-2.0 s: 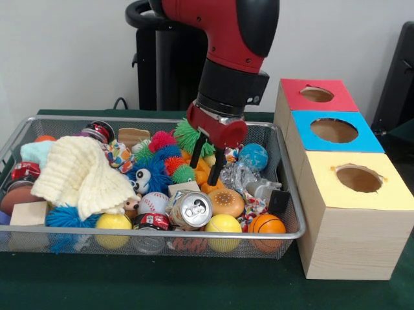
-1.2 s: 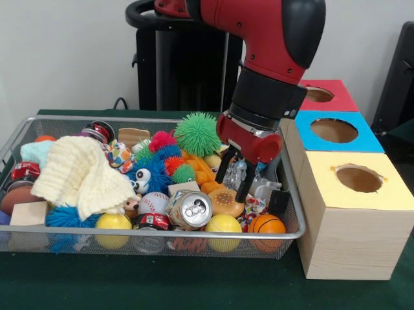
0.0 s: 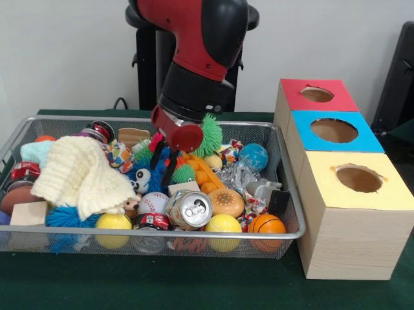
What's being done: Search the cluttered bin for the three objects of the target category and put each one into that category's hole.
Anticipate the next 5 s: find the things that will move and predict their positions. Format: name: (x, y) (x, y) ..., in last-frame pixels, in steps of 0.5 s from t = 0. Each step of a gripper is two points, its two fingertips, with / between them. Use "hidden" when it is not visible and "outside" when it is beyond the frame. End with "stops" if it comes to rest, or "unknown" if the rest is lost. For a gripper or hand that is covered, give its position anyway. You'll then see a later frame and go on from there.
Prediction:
gripper: (157, 181)/(149, 169) (201, 162)/(188, 151) (230, 145)/(216, 136) (242, 164)/(228, 156) (251, 181)/(236, 173) (246, 198)/(231, 189) (243, 203)/(228, 194) (245, 198)/(228, 190) (257, 182)/(240, 174) (268, 174)/(249, 167) (246, 188)/(228, 182)

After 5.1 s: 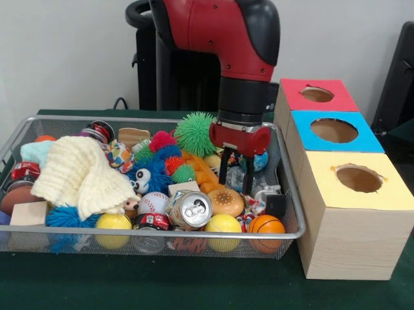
green spiky ball: (197, 134) (198, 132) (198, 133) (197, 134) (197, 133) (197, 132) (196, 132) (196, 132) (194, 133) (191, 133) (184, 128)
long orange toy brick: (199, 174) (195, 174) (197, 175) (197, 175) (197, 175) (197, 175) (197, 174) (199, 174) (199, 175) (195, 174) (190, 169)
multicolored spiky caterpillar toy: (171, 158) (173, 157) (173, 157) (173, 157) (173, 157) (173, 157) (173, 157) (173, 157) (172, 157) (169, 157) (163, 157)
gripper: (242, 189)/(225, 183) (229, 195)/(211, 189) (229, 196)/(211, 191) (231, 198)/(213, 194) (230, 198)/(212, 195) (229, 197)/(210, 196) (229, 196)/(210, 196) (232, 192)/(217, 194) (229, 198)/(229, 198) (226, 198)/(226, 198) (197, 182)/(197, 182)

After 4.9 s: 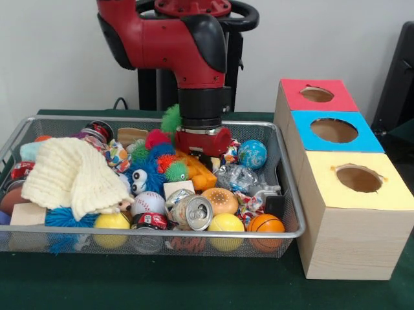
green spiky ball: (183, 125) (188, 140) (192, 152) hidden hidden hidden (187, 153) (182, 152) (189, 149) (202, 145) (212, 140)
toy hamburger: (219, 203) (225, 203) (229, 202) (223, 198) stops
long orange toy brick: (192, 169) (182, 166) (171, 166) (160, 173) (159, 173) (156, 170) (149, 160) (151, 156) (165, 162) (174, 167) (174, 169)
multicolored spiky caterpillar toy: (166, 156) (153, 162) (142, 166) (137, 166) (136, 166) (129, 167) (120, 168) (122, 169) stops
gripper: (201, 184)/(201, 184) (189, 172)/(188, 172) (201, 200)/(181, 191) (197, 212)/(177, 203) (197, 212)/(177, 203) (191, 208)/(172, 202) (178, 190)/(161, 185) (173, 173)/(156, 168) (188, 170)/(170, 166) (215, 162)/(196, 160) (221, 159)/(201, 157)

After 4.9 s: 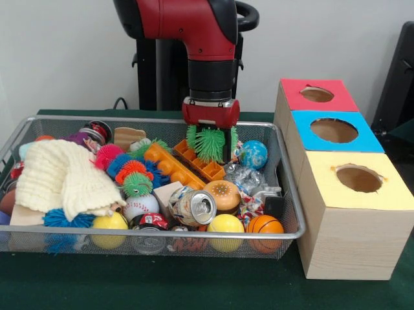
green spiky ball: (212, 141) (213, 138) (210, 136) (213, 137) (221, 139) (205, 148) hidden hidden (196, 152) (193, 149) (191, 148)
crushed clear plastic bottle: (242, 178) (243, 178) (243, 178) (243, 178) (243, 178) (243, 178) (245, 180) (250, 178) (257, 174) (260, 169) (259, 163)
toy hamburger: (222, 198) (222, 198) (222, 198) (222, 198) (222, 198) (222, 198) (221, 200) (222, 197) (224, 192) (227, 183) (228, 174)
crushed silver can: (192, 207) (192, 207) (192, 207) (192, 207) (192, 207) (192, 207) (183, 211) (179, 213) (184, 211) stops
yellow tennis ball: (225, 233) (225, 233) (225, 233) (225, 233) (225, 233) (225, 233) (222, 235) (219, 228) (219, 216) (215, 210) (215, 210)
gripper: (220, 159)/(200, 157) (222, 155)/(203, 152) (219, 151)/(200, 149) (214, 149)/(196, 145) (238, 157)/(218, 154) (250, 175)/(229, 172) (220, 219)/(196, 215) (222, 215)/(199, 215) (242, 214)/(220, 217) (240, 207)/(219, 210) (241, 190)/(220, 193)

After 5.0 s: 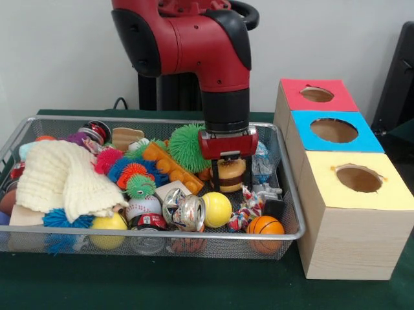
crushed clear plastic bottle: (259, 163) (256, 163) (256, 163) (256, 163) (256, 163) (256, 165) (255, 165) (254, 167) (256, 170) (253, 166) (249, 162)
gripper: (241, 190)/(220, 193) (239, 148)/(217, 149) (250, 134)/(227, 135) (280, 136)/(259, 138) (274, 145)/(254, 147) (272, 146)/(252, 148) (257, 149)/(236, 150) (244, 152)/(222, 153) (266, 162)/(245, 164) (266, 168)/(257, 169) (260, 170)/(260, 170)

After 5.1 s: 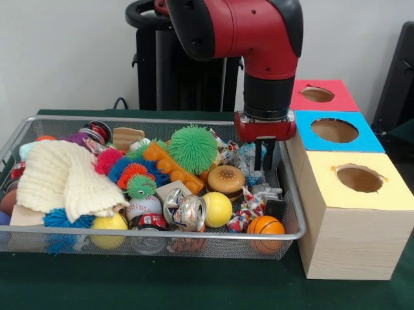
crushed clear plastic bottle: (249, 162) (237, 161) (233, 170) (234, 170) (234, 170) (234, 170) (234, 170) (235, 170) (237, 170) (236, 170) (225, 170)
toy hamburger: (226, 182) (223, 186) (223, 187) (223, 187) (223, 187) (223, 187) (223, 187) (223, 187) (223, 187) (223, 187) (222, 192)
gripper: (259, 170)/(259, 170) (247, 172)/(247, 172) (217, 166)/(217, 166) (197, 149)/(197, 149) (220, 146)/(210, 146) (236, 149)/(212, 149) (233, 155)/(210, 155) (231, 160)/(209, 160) (234, 162)/(214, 162) (235, 163)/(215, 164) (214, 164)/(210, 164)

